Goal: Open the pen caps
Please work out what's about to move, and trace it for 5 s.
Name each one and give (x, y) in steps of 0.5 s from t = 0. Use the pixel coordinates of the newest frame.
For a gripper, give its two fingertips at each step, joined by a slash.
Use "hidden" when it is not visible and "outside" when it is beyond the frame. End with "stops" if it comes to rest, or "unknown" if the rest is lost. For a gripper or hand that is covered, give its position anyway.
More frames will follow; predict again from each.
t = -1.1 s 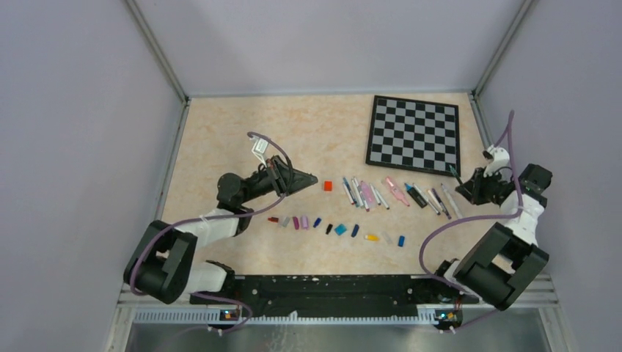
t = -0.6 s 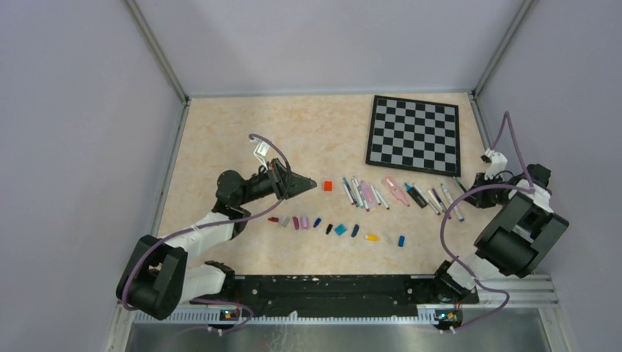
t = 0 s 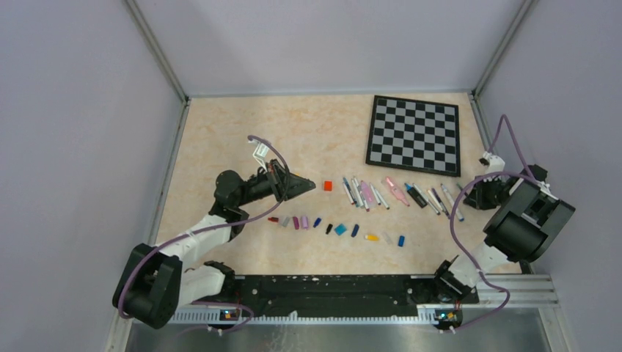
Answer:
robot's left gripper: (315, 183)/(315, 183) (317, 189)/(317, 189) (356, 207)/(357, 207) (404, 234)/(405, 234) (416, 238)/(417, 238) (418, 238)/(419, 240) (416, 235)/(420, 240) (416, 233)/(422, 239) (416, 233)/(422, 238) (395, 199)/(402, 205) (281, 147)/(307, 153)
robot's right gripper: (465, 201)/(466, 201) (464, 201)/(468, 200) (466, 194)/(471, 193) (465, 185)/(470, 183) (456, 192)/(461, 190) (456, 191)/(461, 189) (455, 190)/(461, 188) (454, 190)/(460, 189) (454, 191)/(459, 189) (446, 199)/(451, 196) (422, 178)/(442, 164)

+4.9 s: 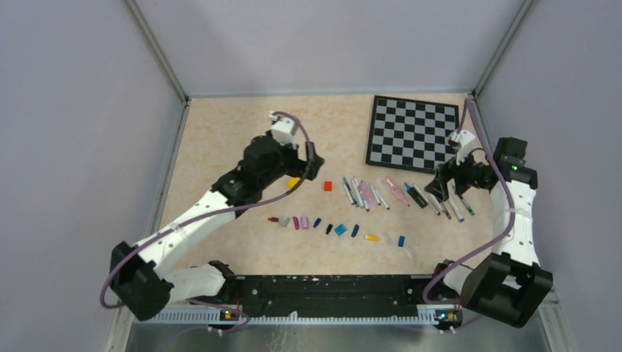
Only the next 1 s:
robot's left gripper: (298, 152)/(323, 159) (229, 132)/(255, 130) (234, 135)/(258, 133)
robot's right gripper: (425, 187)/(443, 173) (440, 119)/(470, 111) (450, 132)/(485, 128)

